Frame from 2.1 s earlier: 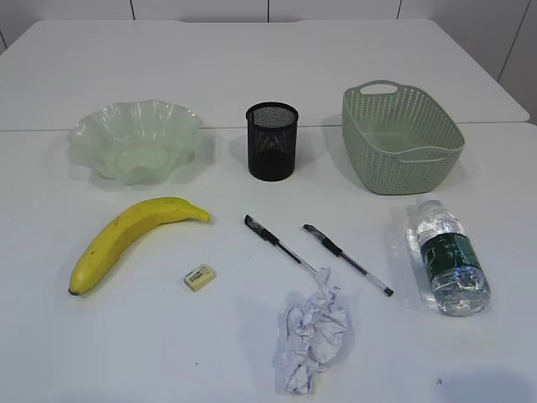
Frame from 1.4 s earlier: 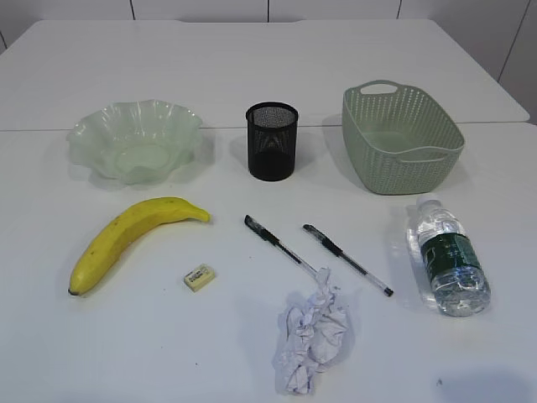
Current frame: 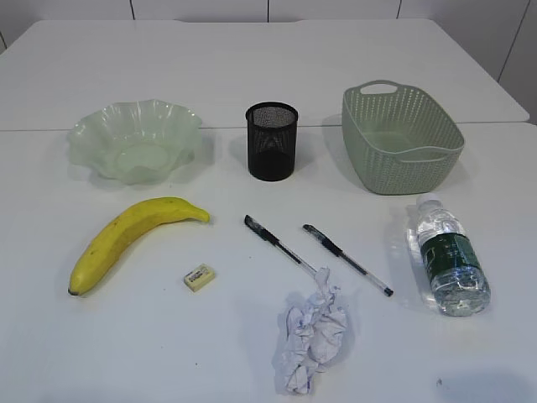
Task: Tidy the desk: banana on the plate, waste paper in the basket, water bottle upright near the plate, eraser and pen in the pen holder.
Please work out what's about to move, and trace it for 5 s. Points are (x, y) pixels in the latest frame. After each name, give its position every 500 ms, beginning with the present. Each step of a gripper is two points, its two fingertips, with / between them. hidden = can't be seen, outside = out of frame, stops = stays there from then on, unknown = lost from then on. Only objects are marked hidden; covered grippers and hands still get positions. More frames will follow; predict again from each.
robot's left gripper: outside outside outside outside outside outside/(10, 172) (9, 138)/(47, 141) (65, 174)/(104, 178) (75, 176)/(113, 181) (86, 208)/(121, 214) (96, 216)/(130, 222)

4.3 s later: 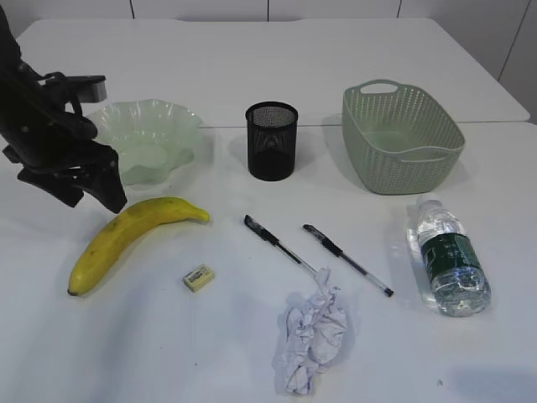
yellow banana: (129, 233) (130, 233) (130, 233) (130, 233) (130, 234) (129, 237) (142, 186) (164, 102) (166, 55) (134, 74) (125, 88)
robot's left gripper: (83, 200)/(119, 205) (92, 211)/(126, 217) (120, 215)/(152, 222) (122, 228)/(153, 237) (120, 229)/(140, 237) (120, 234)/(131, 238) (135, 198)/(146, 201) (157, 102)/(168, 104) (159, 44)/(171, 47) (127, 74)/(139, 77) (113, 81)/(124, 83)

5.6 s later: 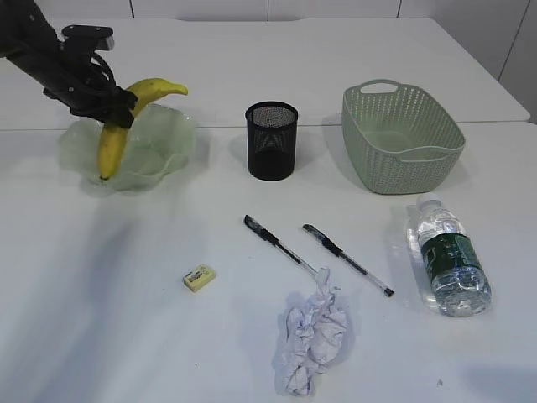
yellow banana: (128, 118) (132, 126) (133, 125) (144, 145) stops
robot's left gripper: (119, 114)/(130, 116) (123, 128)/(134, 129) (122, 127)/(136, 128) (122, 126)/(141, 128) (118, 87)/(139, 88) (67, 21)/(88, 23) outside outside outside outside outside
robot's right gripper: outside outside outside outside outside outside outside outside outside outside (477, 325)/(512, 321)

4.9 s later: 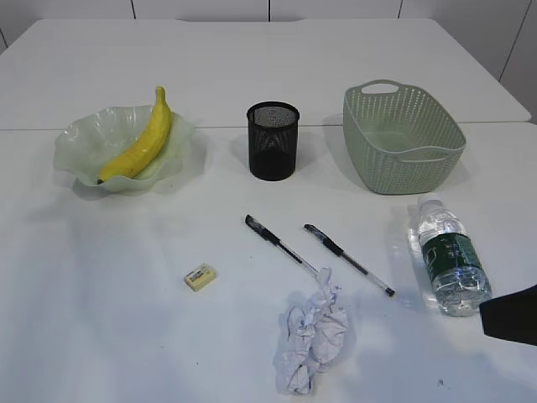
crumpled white paper: (314, 334) (314, 334) (314, 334) (314, 334) (314, 334) (314, 334) (314, 335) (308, 344) (294, 354) (286, 357) (289, 358)
robot's right gripper: (491, 328)/(526, 321) (429, 287)/(459, 300) (395, 304)/(426, 323) (341, 299)/(368, 320) (331, 274)/(363, 290) (297, 318)/(334, 323) (308, 318)/(345, 314) (307, 316)/(344, 313) (271, 331)/(308, 322) (270, 332)/(307, 324) (258, 309)/(296, 302)

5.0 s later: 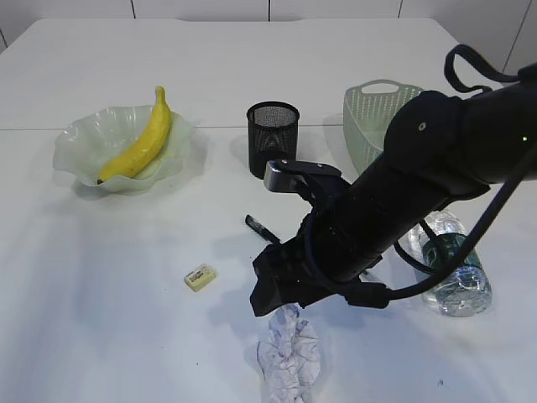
crumpled white paper: (289, 358) (289, 358) (289, 359) (288, 360) (286, 355) (286, 345) (290, 299) (288, 262) (283, 206) (295, 152) (319, 110)
robot's right gripper: (258, 309)/(296, 302) (259, 318)/(297, 310) (272, 326)/(304, 317) (278, 324)/(299, 319) (293, 322)/(293, 322) (292, 307)/(292, 307) (296, 259)/(296, 259) (299, 238)/(299, 238) (302, 181)/(302, 181) (315, 133)/(315, 133) (337, 75)/(337, 75)

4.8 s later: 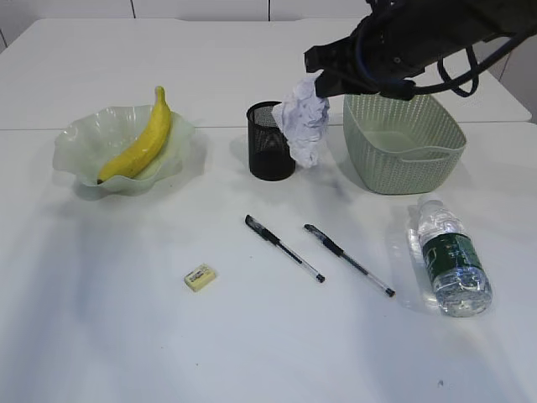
crumpled white paper: (302, 120) (344, 94) (387, 69) (392, 85) (399, 101) (389, 139) stops
robot's right gripper: (324, 91)/(324, 91) (371, 52)/(371, 52) (403, 44)/(403, 44) (415, 56)/(415, 56) (414, 80)/(415, 80) (404, 82)/(423, 82) (408, 72)/(428, 73) (405, 75)/(425, 78) (400, 80)/(421, 83) (382, 90)/(423, 97) (399, 104)/(443, 105)

